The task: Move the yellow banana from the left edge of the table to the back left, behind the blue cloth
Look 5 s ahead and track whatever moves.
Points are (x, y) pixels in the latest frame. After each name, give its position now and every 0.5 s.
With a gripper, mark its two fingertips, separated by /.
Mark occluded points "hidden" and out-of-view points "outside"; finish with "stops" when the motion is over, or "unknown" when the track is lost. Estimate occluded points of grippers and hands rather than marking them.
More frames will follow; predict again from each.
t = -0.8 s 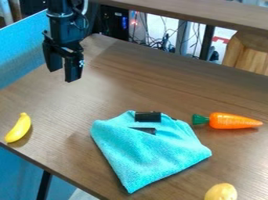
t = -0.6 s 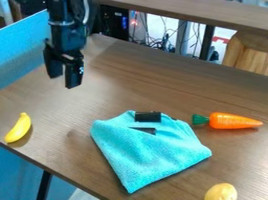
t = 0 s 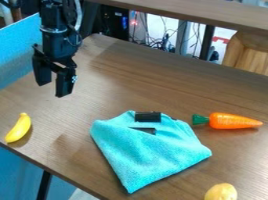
yellow toy banana: (19, 129) (19, 129) (19, 129) (19, 129) (22, 131) (22, 131) (23, 127) (39, 82) (54, 61) (65, 76) (66, 78)
black robot gripper: (44, 84)/(63, 96) (26, 97)/(45, 111) (13, 108)/(33, 124) (11, 115)/(30, 132) (17, 122)/(36, 138) (22, 126)/(34, 135) (25, 122)/(35, 128) (38, 78)/(49, 80) (52, 58)/(63, 59) (63, 72)/(75, 75) (63, 77)/(80, 79)

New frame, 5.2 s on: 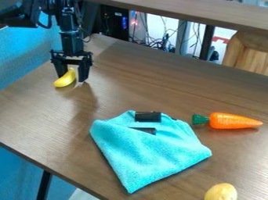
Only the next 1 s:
black robot gripper: (63, 78)/(82, 81) (55, 64)/(76, 68) (59, 49)/(78, 58)

